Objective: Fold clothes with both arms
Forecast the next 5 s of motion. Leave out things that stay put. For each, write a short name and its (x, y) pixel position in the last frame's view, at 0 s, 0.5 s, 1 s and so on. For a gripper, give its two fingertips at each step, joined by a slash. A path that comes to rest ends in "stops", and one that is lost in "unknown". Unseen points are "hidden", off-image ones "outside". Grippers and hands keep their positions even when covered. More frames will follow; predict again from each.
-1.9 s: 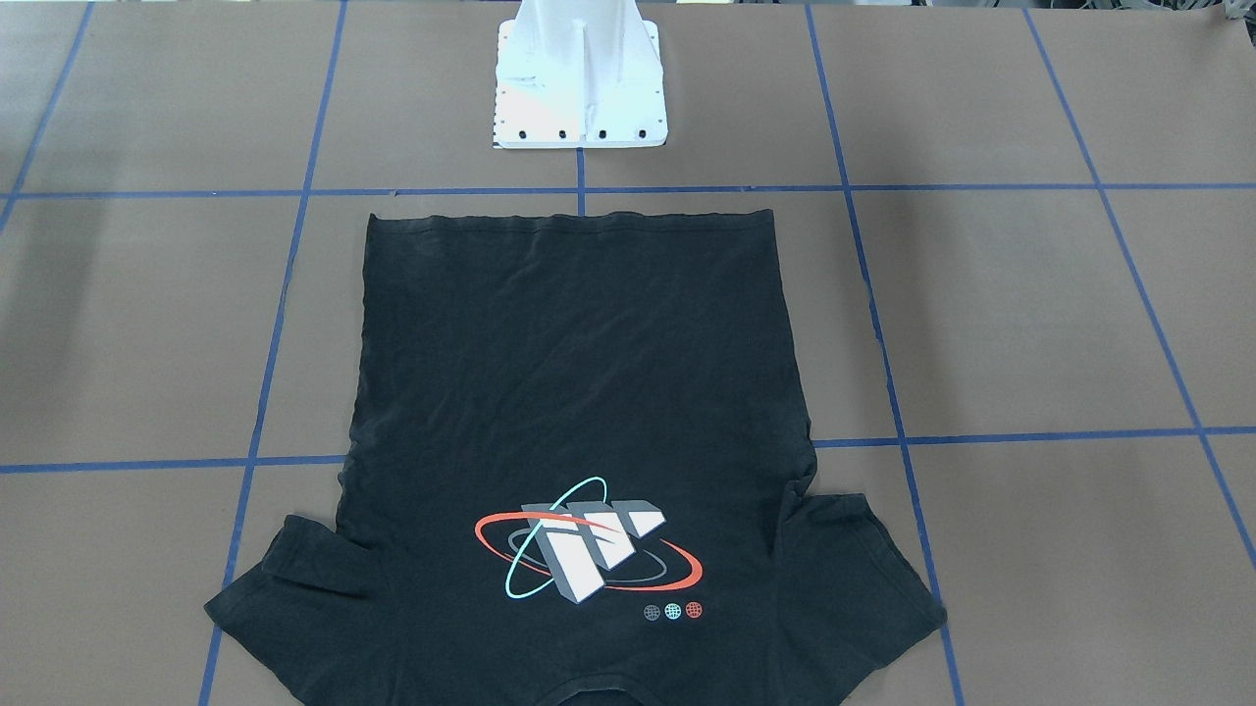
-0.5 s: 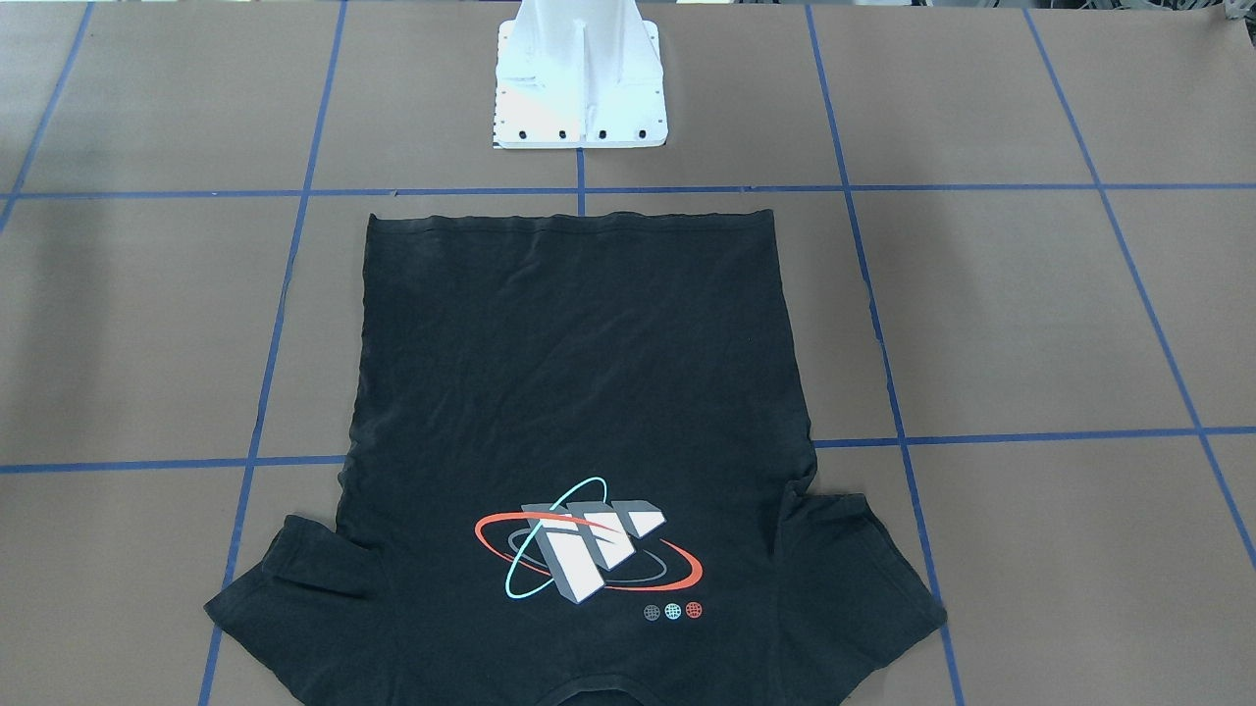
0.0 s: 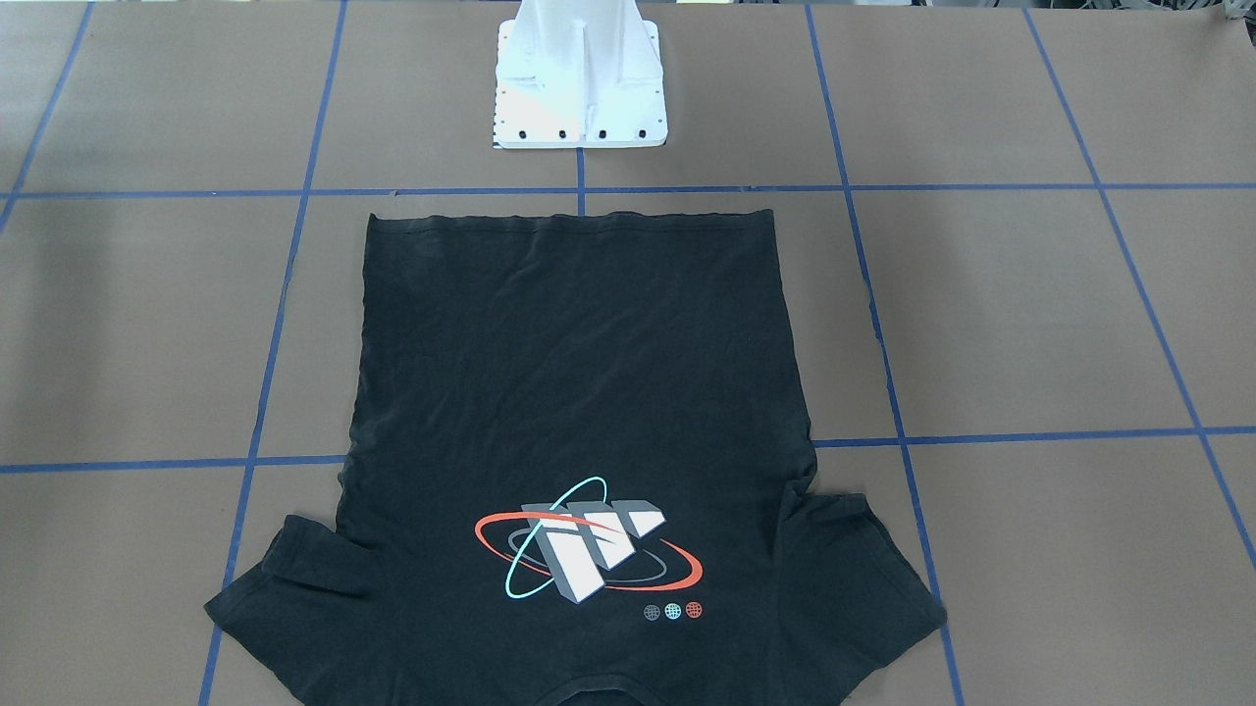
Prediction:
robot's left gripper: outside outside outside/(1224, 308) outside/(1167, 306) (1180, 356)/(1094, 309) (1166, 356)/(1081, 310) stops
robot's right gripper: outside outside (45, 232)/outside (155, 214)/(82, 225) (273, 223)/(207, 226) (361, 225)/(303, 231) (384, 226)/(340, 232) (389, 227)/(356, 231) (384, 227)/(365, 229) (381, 225)/(369, 227) (383, 228)/(355, 231)

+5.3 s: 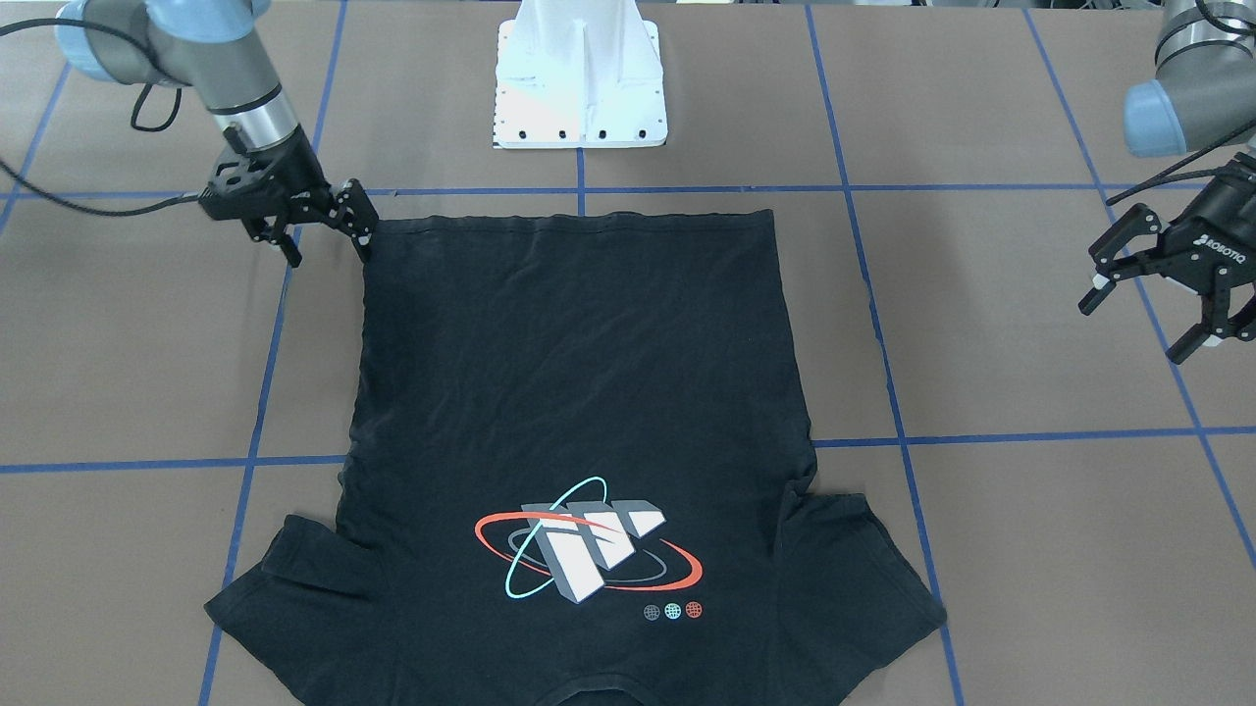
robot's right gripper: (365, 261)/(309, 266) (339, 379)/(262, 385) (275, 512)/(191, 518) (241, 579)/(165, 586) (232, 598)/(175, 602) (238, 605)/(192, 609) (238, 605)/(205, 608) (227, 605)/(227, 605) (325, 590)/(324, 590) (451, 583)/(451, 583) (496, 591)/(495, 591)

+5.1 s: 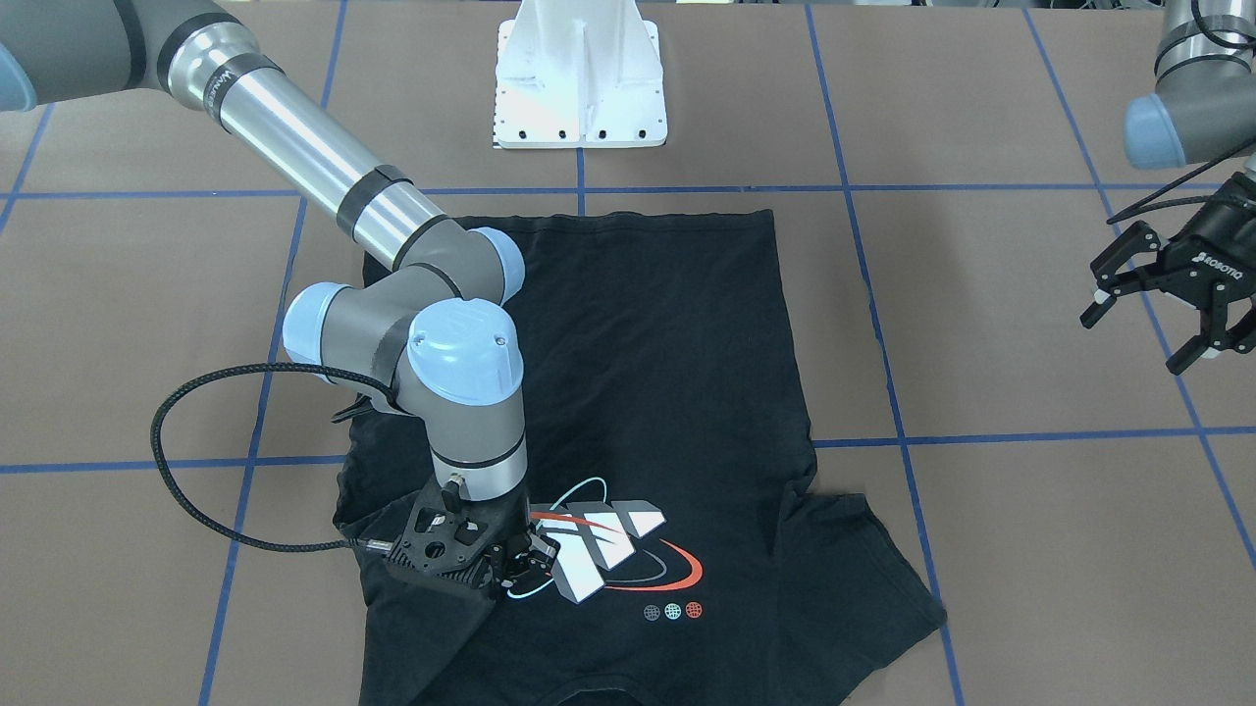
robot's left gripper: (1167, 369)/(1085, 327) (1162, 406)/(1081, 363) (1132, 522)/(1046, 487) (1067, 582)/(984, 564) (995, 607)/(925, 598) (965, 629)/(922, 624) (946, 624)/(909, 620) (926, 622)/(914, 620) (933, 615)/(933, 615) (899, 600)/(899, 600) (739, 573)/(739, 573)
robot's right gripper: (499, 591)/(499, 591) (542, 593)/(499, 582) (482, 543)/(394, 534) (303, 482)/(211, 490) (235, 458)/(140, 473) stops

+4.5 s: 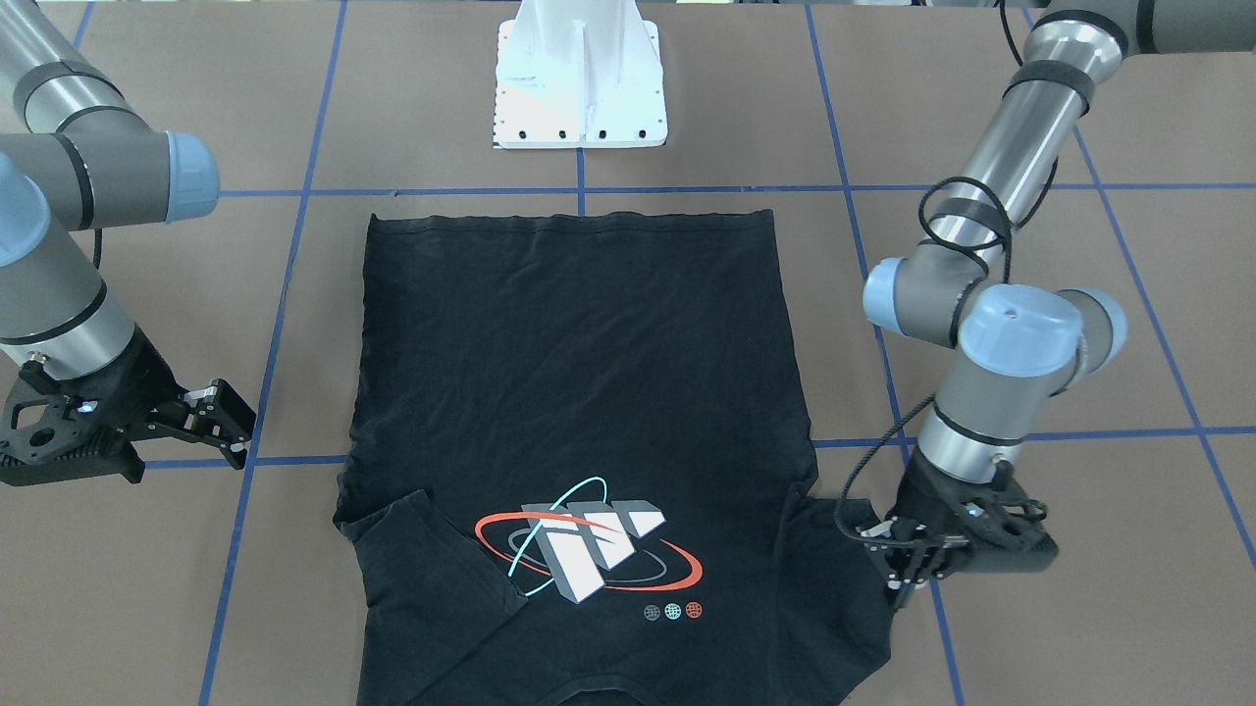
robot's left gripper: (893, 599)/(893, 599) (732, 573)/(732, 573) (689, 577)/(688, 578) (718, 560)/(659, 564) (753, 463)/(674, 441) (779, 352)/(710, 324) (819, 249)/(759, 229) (818, 226)/(767, 215) (783, 223)/(750, 218) stops
robot's right gripper: (241, 462)/(146, 476) (240, 463)/(146, 476) (242, 463)/(148, 476) (245, 461)/(151, 472) (251, 416)/(165, 418) (321, 313)/(244, 315) (405, 232)/(336, 239) (428, 210)/(360, 219) stops

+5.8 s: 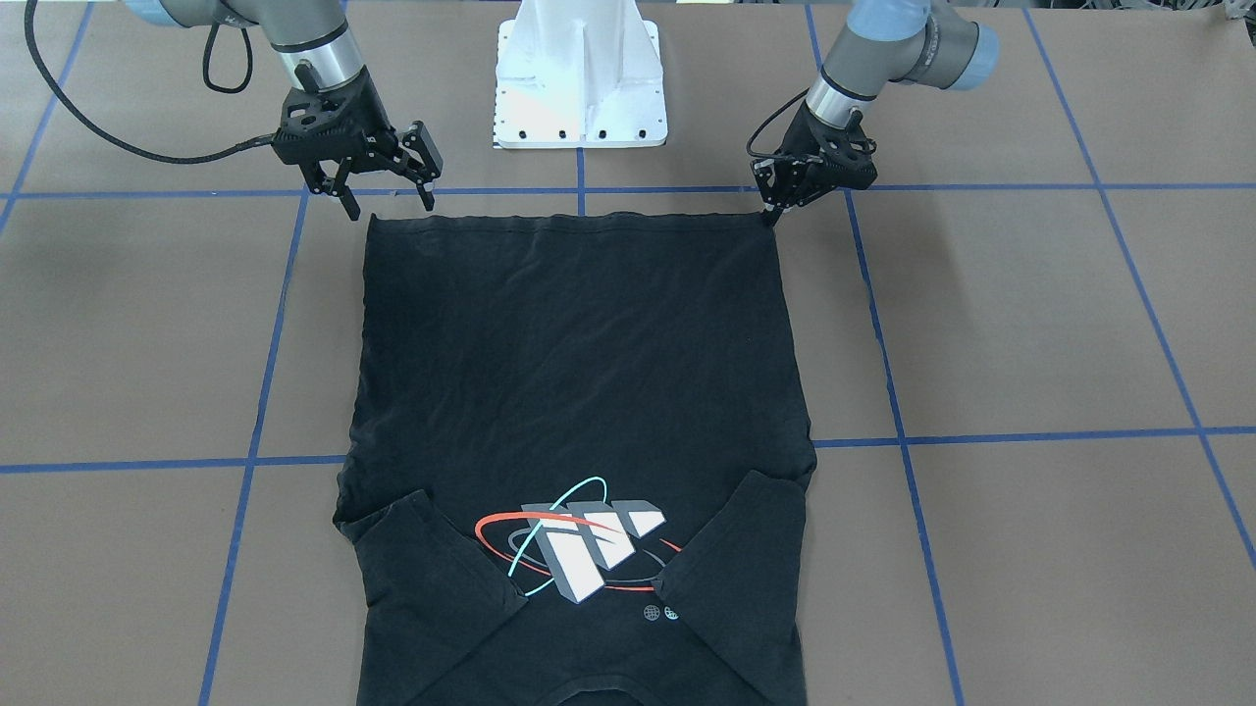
black printed T-shirt: (579, 471) (579, 471) (579, 471) (579, 471) (579, 471) (579, 471) (579, 464) (581, 438) (583, 412) (576, 350) (573, 347)
robot's left gripper: (766, 224)/(766, 224) (764, 218)/(763, 218) (760, 216)/(759, 216) (758, 215)/(758, 215) (762, 218)/(762, 218) (763, 218)/(762, 218) (764, 218)/(763, 218) (765, 217)/(765, 217) (790, 161)/(789, 161) (775, 78)/(774, 77) (771, 105)/(770, 105)
robot's right gripper: (428, 210)/(360, 219) (409, 212)/(342, 218) (407, 212)/(343, 215) (401, 213)/(352, 214) (392, 217)/(364, 217) (384, 219)/(366, 219) (377, 221)/(370, 221) (375, 223)/(374, 223) (373, 149)/(372, 149) (388, 28)/(388, 28) (376, 79)/(376, 79)

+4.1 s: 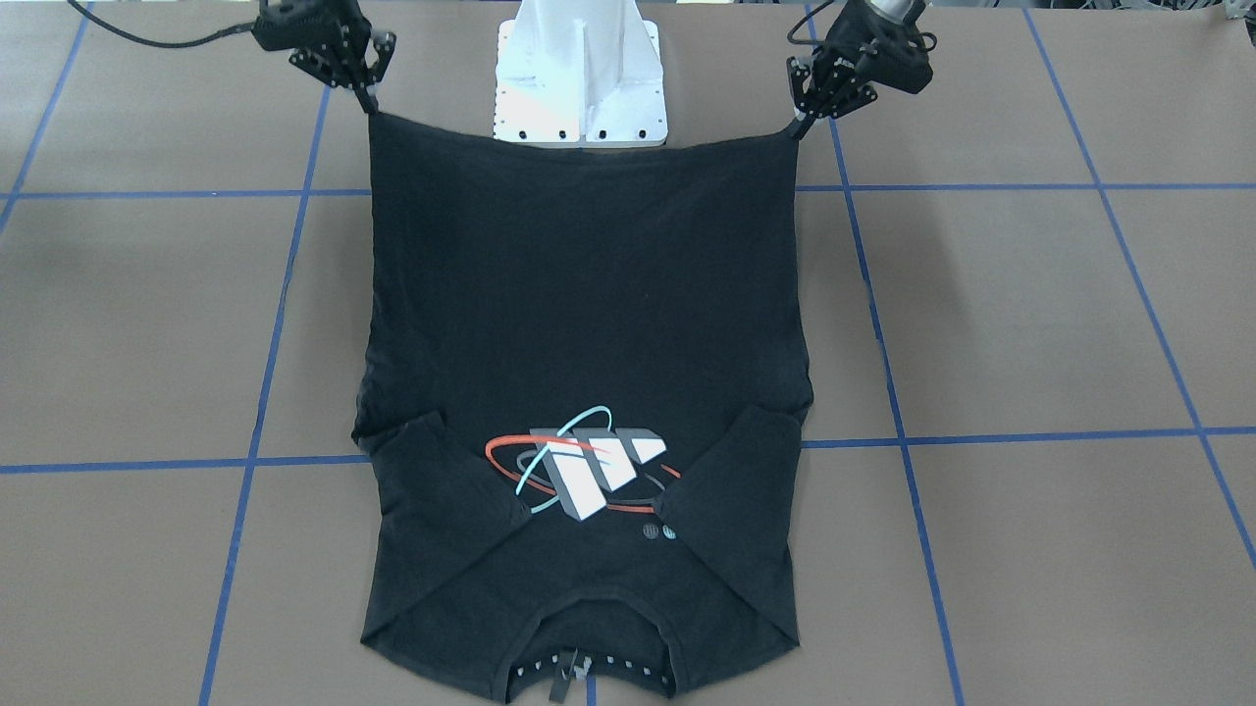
black printed T-shirt: (583, 406) (574, 334) (573, 353) (573, 382) (572, 411) (571, 432) (569, 441) (571, 444) (573, 448) (576, 453) (579, 457)
robot's left gripper: (793, 139)/(792, 139) (773, 73)/(772, 73) (769, 126)/(768, 126) (780, 216)/(779, 215) (791, 280)/(790, 280) (807, 381)/(806, 381) (819, 454)/(818, 454) (822, 493)/(821, 493) (841, 514)/(841, 514) (848, 519)/(847, 519) (866, 484)/(809, 474)
robot's right gripper: (374, 114)/(373, 114) (388, 29)/(387, 29) (377, 102)/(377, 102) (380, 195)/(379, 195) (357, 255)/(356, 255) (343, 347)/(343, 347) (335, 437)/(334, 437) (326, 489)/(325, 488) (303, 503)/(303, 503) (294, 508)/(291, 507) (339, 495)/(281, 483)

